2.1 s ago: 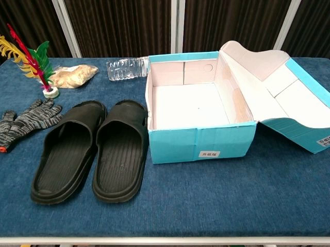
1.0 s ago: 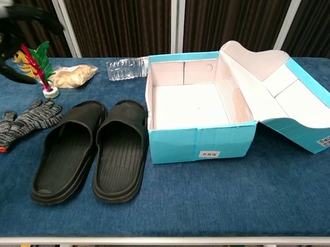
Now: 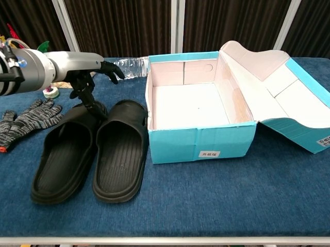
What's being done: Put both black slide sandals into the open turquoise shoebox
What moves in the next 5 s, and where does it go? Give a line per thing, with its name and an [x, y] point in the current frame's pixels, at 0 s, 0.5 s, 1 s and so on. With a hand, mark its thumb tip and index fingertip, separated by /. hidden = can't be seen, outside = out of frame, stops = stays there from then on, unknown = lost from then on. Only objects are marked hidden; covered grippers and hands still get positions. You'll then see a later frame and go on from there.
black slide sandal: [121, 151] [121, 151] [119, 150] [116, 136] [106, 89] [166, 40] [204, 57] [215, 78] [222, 95] [221, 99] [212, 102]
five-fingered robot hand: [105, 118]/[124, 78] [116, 131]/[131, 96] [117, 135]/[131, 105] [110, 110]/[118, 86] [94, 62]/[102, 40] [157, 19]/[157, 0] [188, 38]/[186, 17] [198, 62]/[196, 40] [206, 83]/[203, 61] [204, 94]/[199, 69] [200, 99]/[200, 70]

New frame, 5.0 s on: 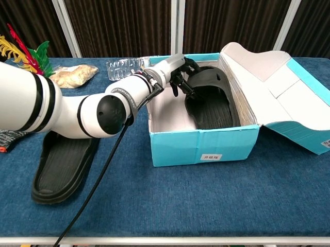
black slide sandal: [68, 153] [68, 153] [68, 153] [68, 153] [68, 153] [65, 156] [68, 120] [127, 59] [174, 53] [179, 68] [176, 83]
five-fingered robot hand: [200, 99]/[200, 70] [202, 92]/[202, 51] [169, 66]/[177, 18] [115, 81]/[133, 35] [64, 129]/[90, 90] [65, 135]/[86, 108] [59, 94]/[74, 69] [121, 34]/[125, 14] [165, 29]/[167, 8] [168, 48]/[172, 22] [165, 67]/[172, 41]

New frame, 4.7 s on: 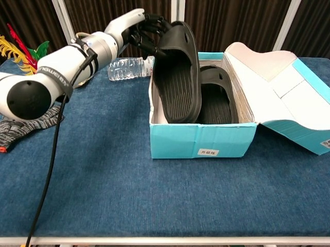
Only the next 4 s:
black slide sandal: [177, 74] [175, 89] [176, 93] [176, 96] stops
five-fingered robot hand: [166, 56]/[172, 27] [165, 74]/[172, 49] [168, 83]/[174, 53] [168, 90]/[174, 55] [161, 81]/[173, 45] [163, 75]/[179, 52] [165, 74]/[179, 56] [82, 47]/[89, 18] outside

